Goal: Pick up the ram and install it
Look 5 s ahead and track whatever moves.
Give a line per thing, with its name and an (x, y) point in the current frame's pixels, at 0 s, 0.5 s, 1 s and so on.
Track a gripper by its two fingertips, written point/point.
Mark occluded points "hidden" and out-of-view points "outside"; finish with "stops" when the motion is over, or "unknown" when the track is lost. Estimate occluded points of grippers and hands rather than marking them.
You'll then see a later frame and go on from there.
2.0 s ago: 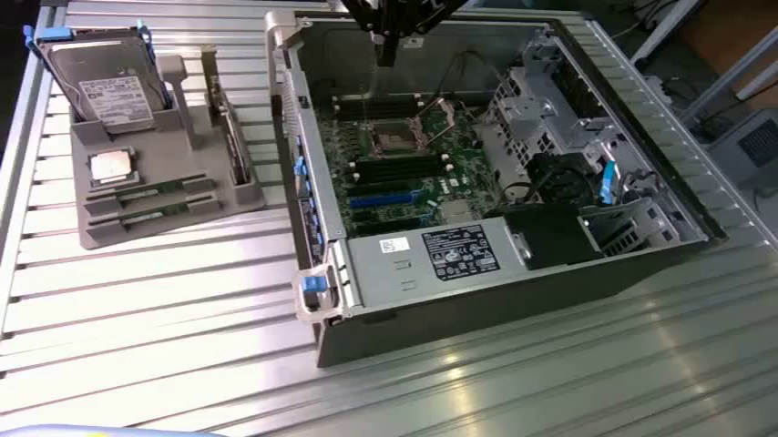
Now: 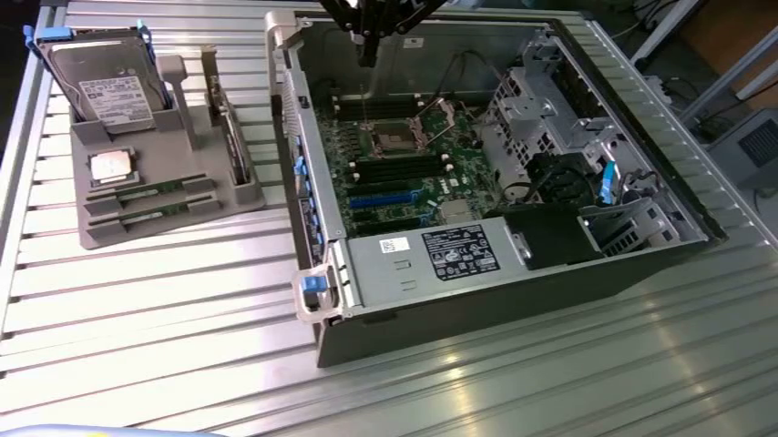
black robot gripper: (362, 64)/(371, 64) (360, 64)/(368, 64) (358, 64)/(366, 64) (355, 64)/(364, 64) (352, 64)/(360, 64) (348, 65)/(357, 65) (345, 65)/(354, 65) (343, 65)/(351, 65) (340, 65)/(348, 65) stops

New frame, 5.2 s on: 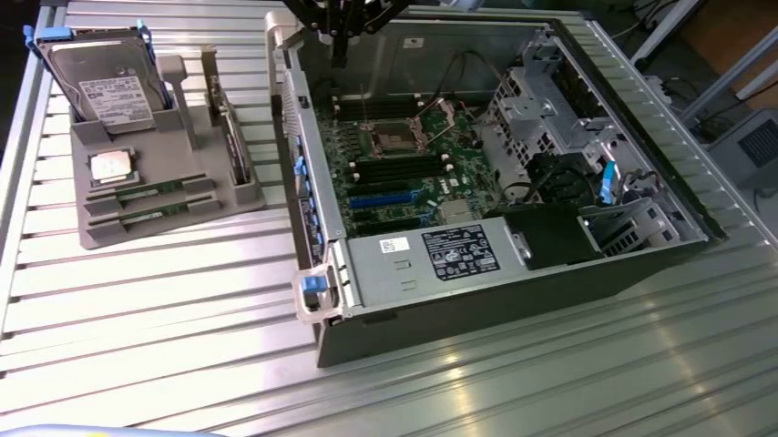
black robot gripper: (334, 66)/(343, 66) (332, 66)/(340, 66) (329, 66)/(338, 66) (327, 66)/(336, 66) (322, 66)/(331, 66) (316, 66)/(325, 66) (311, 66)/(320, 66) (307, 66)/(315, 66) (301, 66)/(310, 66) (296, 67)/(305, 67) (291, 67)/(300, 67)

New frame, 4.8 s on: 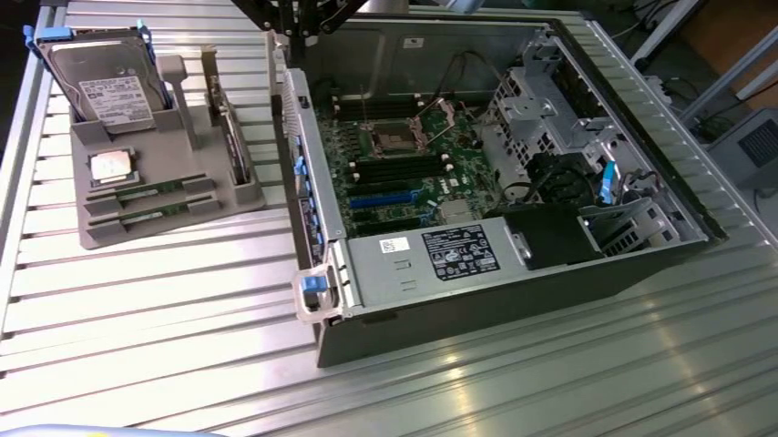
black robot gripper: (293, 67)/(301, 67) (289, 67)/(297, 67) (284, 67)/(293, 67) (280, 67)/(288, 67) (275, 67)/(284, 67) (270, 67)/(279, 67) (266, 67)/(274, 67) (262, 67)/(271, 67) (258, 67)/(267, 67) (255, 68)/(263, 68) (249, 68)/(258, 68)

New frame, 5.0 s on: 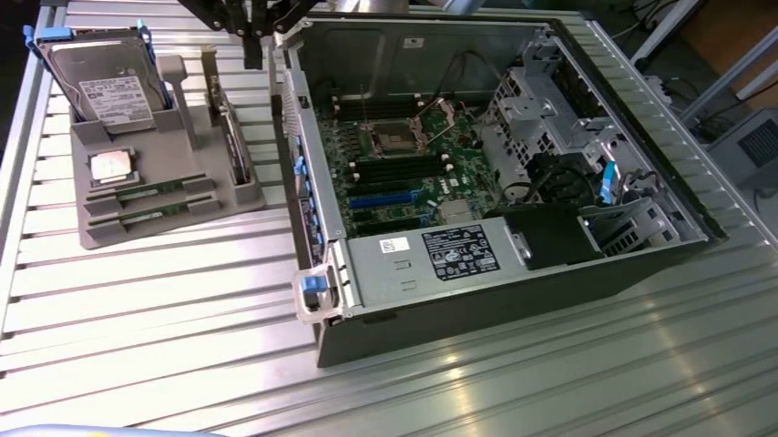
black robot gripper: (249, 68)/(258, 68) (246, 68)/(255, 68) (242, 68)/(251, 68) (236, 68)/(244, 68) (230, 68)/(238, 68) (224, 68)/(233, 68) (219, 68)/(227, 68) (212, 69)/(220, 69) (205, 69)/(214, 69) (198, 69)/(207, 69) (188, 69)/(198, 69)

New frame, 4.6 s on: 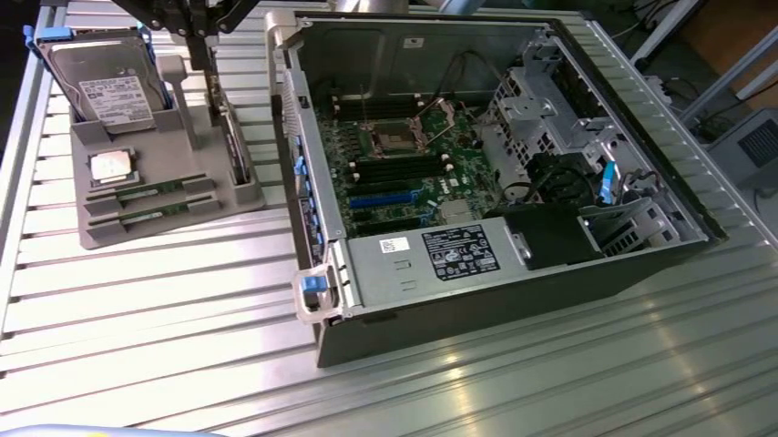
black robot gripper: (197, 69)/(205, 69) (186, 69)/(196, 69) (176, 69)/(186, 69) (166, 69)/(176, 69) (157, 69)/(167, 69) (152, 70)/(161, 69) (144, 70)/(153, 70) (137, 71)/(147, 70) (133, 71)/(143, 70) (132, 74)/(142, 73) (131, 77)/(141, 77)

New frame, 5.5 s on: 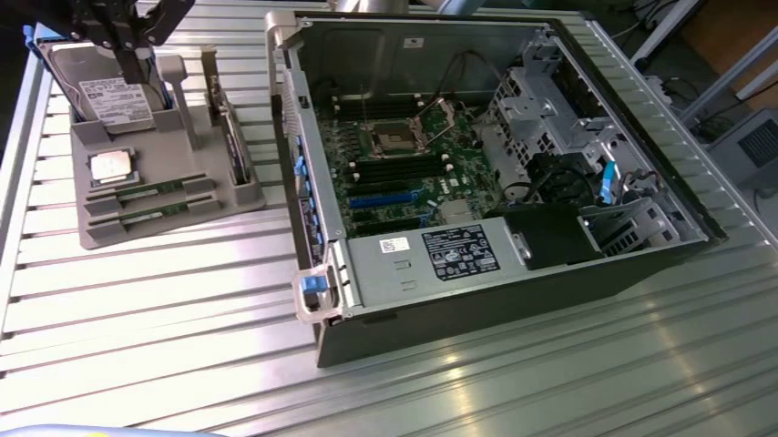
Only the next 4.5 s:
black robot gripper: (131, 83)/(141, 81) (131, 88)/(141, 87) (131, 93)/(141, 92) (131, 98)/(141, 97) stops

